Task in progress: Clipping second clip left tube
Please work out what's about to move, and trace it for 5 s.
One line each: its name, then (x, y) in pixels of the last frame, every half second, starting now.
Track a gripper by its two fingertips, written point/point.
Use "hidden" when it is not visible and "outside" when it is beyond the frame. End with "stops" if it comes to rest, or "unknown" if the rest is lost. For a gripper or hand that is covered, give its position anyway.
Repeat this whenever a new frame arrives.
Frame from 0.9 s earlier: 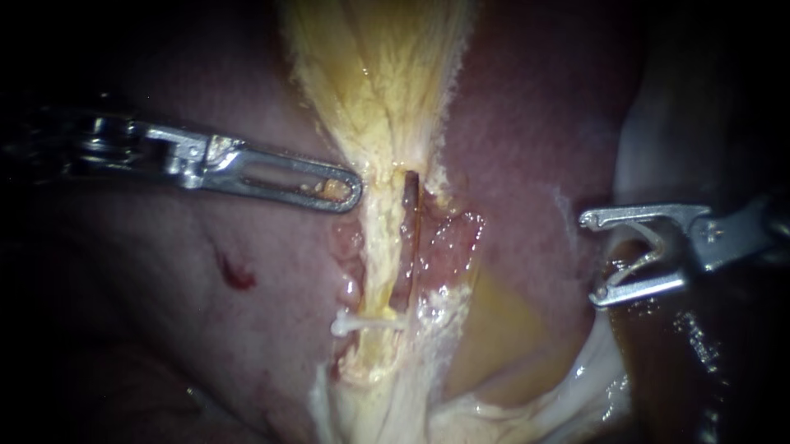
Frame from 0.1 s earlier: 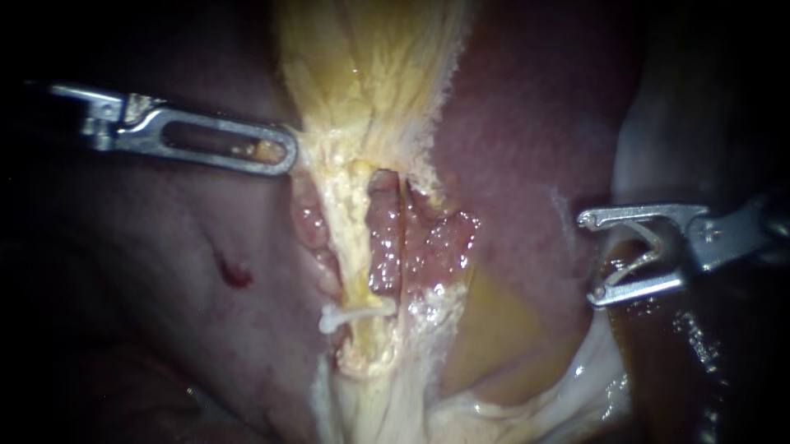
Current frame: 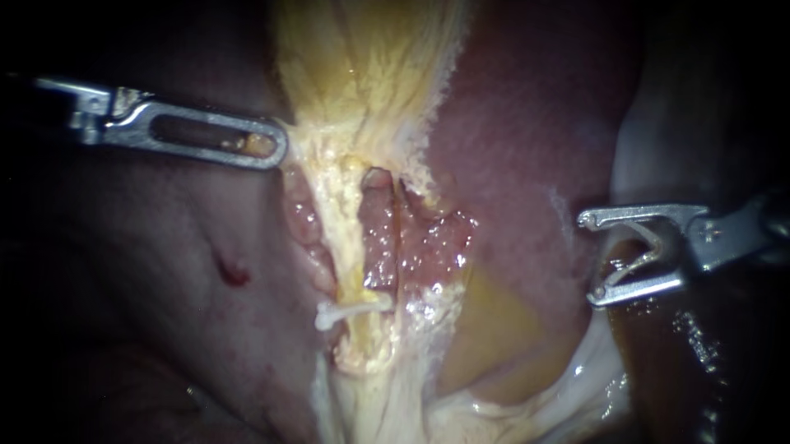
white surgical clip: (633, 253) (601, 256) (508, 265) (438, 275) (420, 280) (393, 288) (360, 308) (345, 329) (347, 361) (340, 359) (336, 358)
white surgical clip: (352, 311) (352, 311) (353, 312) (353, 312) (354, 310) (353, 311) (345, 318) (333, 334) (330, 356) (335, 354) (337, 353)
yellow gallbladder with duct: (360, 121) (360, 121) (361, 122) (362, 123) (362, 123) (362, 123) (360, 125) (358, 129) (358, 138) stops
left gripper: (286, 144)/(284, 148) (286, 146)/(283, 150) (288, 148)/(286, 152) (290, 149)/(288, 153) (291, 150)/(289, 154) (291, 150)/(289, 154) (292, 151)/(289, 154) (293, 153)/(290, 157) stops
right gripper: (579, 220)/(589, 298) (545, 221)/(553, 303) (456, 233)/(459, 313) (392, 249)/(392, 321) (376, 255)/(375, 323) (357, 264)/(347, 334) (317, 285)/(312, 351) (288, 305)/(298, 370) (286, 339)/(304, 406) (286, 348)/(296, 383) (285, 354)/(291, 369)

